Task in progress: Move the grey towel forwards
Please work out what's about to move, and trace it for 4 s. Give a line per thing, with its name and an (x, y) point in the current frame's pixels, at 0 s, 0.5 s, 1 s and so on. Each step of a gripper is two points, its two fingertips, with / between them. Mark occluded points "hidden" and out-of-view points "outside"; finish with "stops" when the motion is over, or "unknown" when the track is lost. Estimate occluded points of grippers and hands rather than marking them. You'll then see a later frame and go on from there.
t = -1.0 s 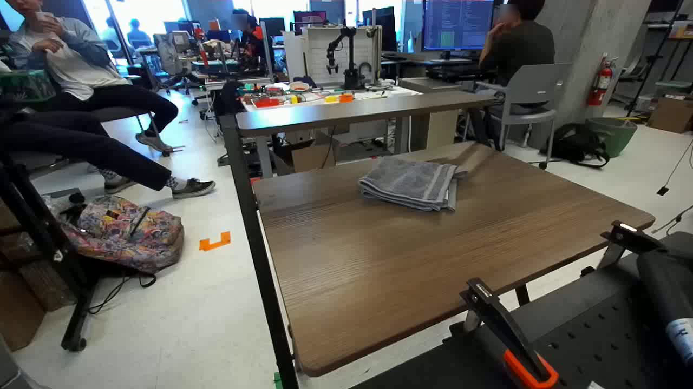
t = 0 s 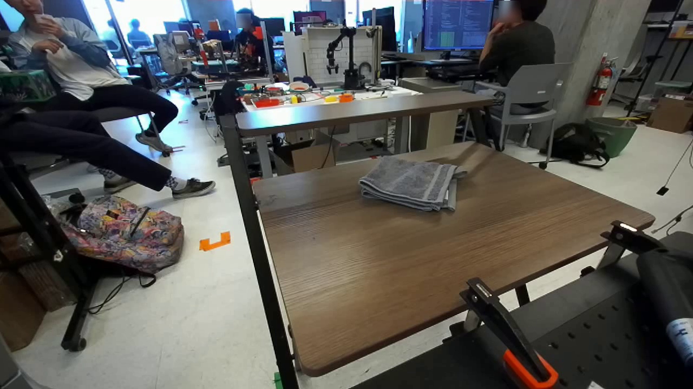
grey towel: (410, 183) (410, 183) (410, 183) (410, 183) (412, 184) (416, 188) (455, 203) (494, 217) (527, 230)
robot gripper: outside (492, 54)/(562, 54) (420, 126)/(480, 126) (409, 159)/(460, 160) (406, 181)/(454, 183) (411, 198)/(458, 201) (457, 215)/(506, 215) (502, 232)/(555, 230) (541, 247)/(597, 242)

